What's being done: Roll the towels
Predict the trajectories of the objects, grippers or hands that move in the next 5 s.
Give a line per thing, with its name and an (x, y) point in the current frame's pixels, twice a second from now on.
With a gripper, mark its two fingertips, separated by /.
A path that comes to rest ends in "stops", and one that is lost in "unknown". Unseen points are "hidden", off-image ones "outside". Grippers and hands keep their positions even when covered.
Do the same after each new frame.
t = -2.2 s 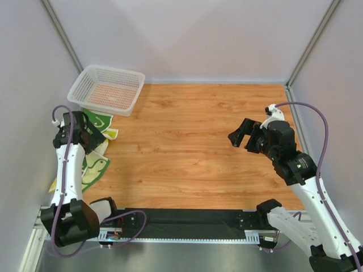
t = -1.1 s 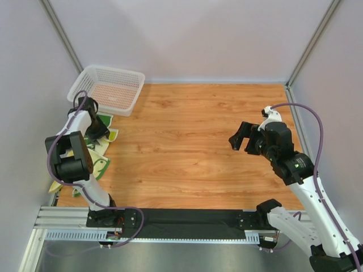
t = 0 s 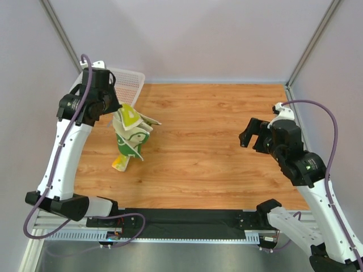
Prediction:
yellow and cream crocodile towel: (128, 129) (89, 124) (93, 112) (91, 126) (160, 143) (191, 146) stops
dark green patterned towel: (134, 138) (102, 131) (103, 145) (105, 150) stops
robot's left gripper: (115, 104)/(115, 104) (78, 102)/(78, 102) (73, 82)/(73, 82) (76, 66)/(76, 66) (174, 112)/(180, 112) (175, 127)/(190, 128) (144, 146)/(158, 143) (161, 118)/(173, 116) (167, 122)/(178, 122) (177, 127)/(189, 129) (181, 126)/(181, 126)
robot's right gripper: (241, 135)/(263, 140) (237, 139)/(258, 143) (234, 141)/(256, 144) (236, 141)/(258, 144) (256, 136)/(279, 143) (243, 140)/(265, 147) (223, 147)/(242, 153) (227, 159)/(241, 166) (230, 162)/(231, 162) stops

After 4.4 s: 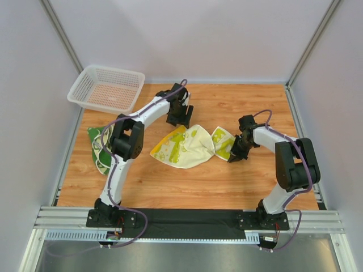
yellow and cream crocodile towel: (194, 147) (194, 147) (186, 139) (185, 149) (190, 174) (198, 165) (198, 146) (197, 140) stops
robot's left gripper: (177, 126)/(188, 128) (181, 126)/(181, 126) (166, 121)/(166, 121) (145, 120)/(145, 120) (136, 147)/(136, 147) (148, 146)/(148, 146) (151, 125)/(151, 125) (144, 115)/(153, 112) (136, 134)/(145, 131) (134, 136)/(143, 134) (134, 141)/(142, 139)
robot's right gripper: (230, 161)/(230, 161) (229, 161)/(229, 161) (233, 152)/(233, 152) (246, 150)/(246, 150) (257, 160)/(257, 160) (254, 149)/(254, 149) (247, 125)/(247, 125) (235, 110)/(249, 120) (246, 137)/(257, 147) (243, 142)/(248, 147) (244, 138)/(247, 140)

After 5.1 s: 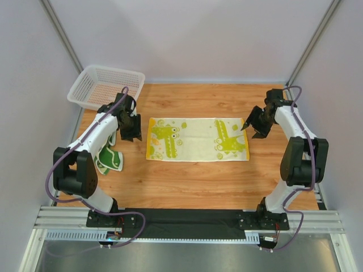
yellow and cream crocodile towel: (197, 140) (197, 140) (197, 140) (197, 140) (197, 140) (197, 140) (197, 140) (197, 139) (197, 142) (197, 150) (193, 160)
robot's left gripper: (134, 141)/(142, 139) (134, 141)/(142, 139) (135, 142)/(143, 140) (135, 142)/(143, 141) (129, 146)/(147, 143) (136, 160)/(151, 157) (139, 160)/(149, 158) (143, 157)/(148, 156) (147, 155)/(147, 155) (148, 164)/(148, 164) (143, 175)/(143, 175)
robot's right gripper: (243, 130)/(253, 137) (247, 149)/(257, 155) (247, 156)/(252, 160) (248, 158)/(249, 159) (249, 158)/(249, 158) (250, 156)/(250, 156) (249, 155)/(249, 155) (249, 154)/(249, 154) (247, 155)/(247, 155) (248, 164)/(248, 164) (247, 167)/(247, 167)

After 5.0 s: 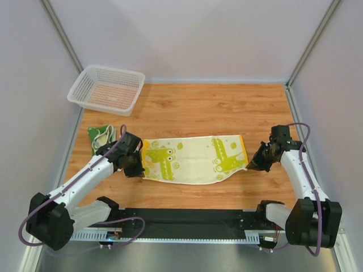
yellow and cream crocodile towel: (193, 160) (194, 153) (195, 149) (195, 148) (194, 147) stops
robot's left gripper: (143, 175)/(143, 175) (146, 159)/(146, 159) (143, 149)/(143, 149) (146, 140)/(146, 140) (144, 142)/(144, 142) (140, 141)/(145, 140) (127, 135)/(142, 131) (143, 151)/(151, 149) (142, 154)/(149, 153) (140, 158)/(146, 157) (139, 158)/(145, 157)
robot's right gripper: (247, 167)/(247, 167) (249, 152)/(249, 152) (248, 142)/(248, 142) (246, 138)/(246, 138) (244, 134)/(244, 134) (239, 128)/(246, 134) (242, 124)/(250, 130) (208, 132)/(208, 132) (191, 136)/(191, 136) (171, 141)/(171, 141) (175, 154)/(175, 154)

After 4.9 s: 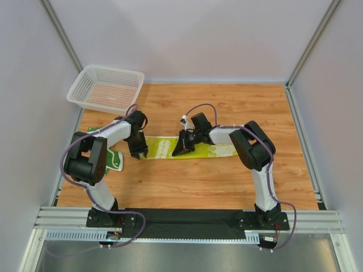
robot's left gripper: (140, 158)/(145, 156) (137, 159)/(142, 157) (137, 159)/(142, 157) (137, 159)/(141, 157) (133, 160)/(141, 157) (127, 143)/(142, 139) (121, 142)/(137, 139) (120, 142)/(136, 139) (120, 143)/(136, 141) (119, 144)/(135, 142) (117, 146)/(132, 144)
robot's right gripper: (173, 154)/(173, 154) (186, 157)/(186, 157) (205, 155)/(205, 155) (220, 152)/(220, 152) (216, 145)/(218, 150) (240, 144)/(244, 149) (241, 162)/(246, 167) (238, 155)/(243, 160) (243, 157)/(243, 157) (260, 154)/(260, 154) (233, 133)/(233, 133)

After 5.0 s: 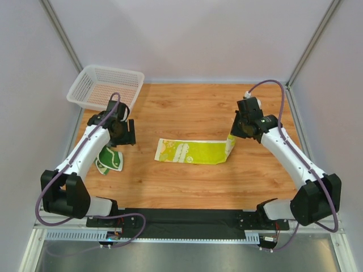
yellow and cream crocodile towel: (196, 151) (192, 150) (185, 150) stops
robot's left gripper: (117, 146)/(132, 144) (113, 140)/(130, 138) (113, 140)/(130, 137) (113, 140)/(130, 137) (113, 141)/(130, 138) (119, 143)/(136, 140) (148, 144)/(162, 140) (158, 145)/(172, 141) (160, 140)/(165, 139) (154, 135)/(162, 135) (164, 146)/(170, 146)
robot's right gripper: (233, 133)/(233, 133) (202, 131)/(202, 131) (183, 132)/(183, 132) (175, 138)/(175, 138) (158, 155)/(169, 153) (168, 148)/(181, 146) (197, 156)/(199, 156) (200, 160)/(201, 160) (198, 161)/(199, 161) (199, 161)/(200, 161) (200, 157)/(201, 157)

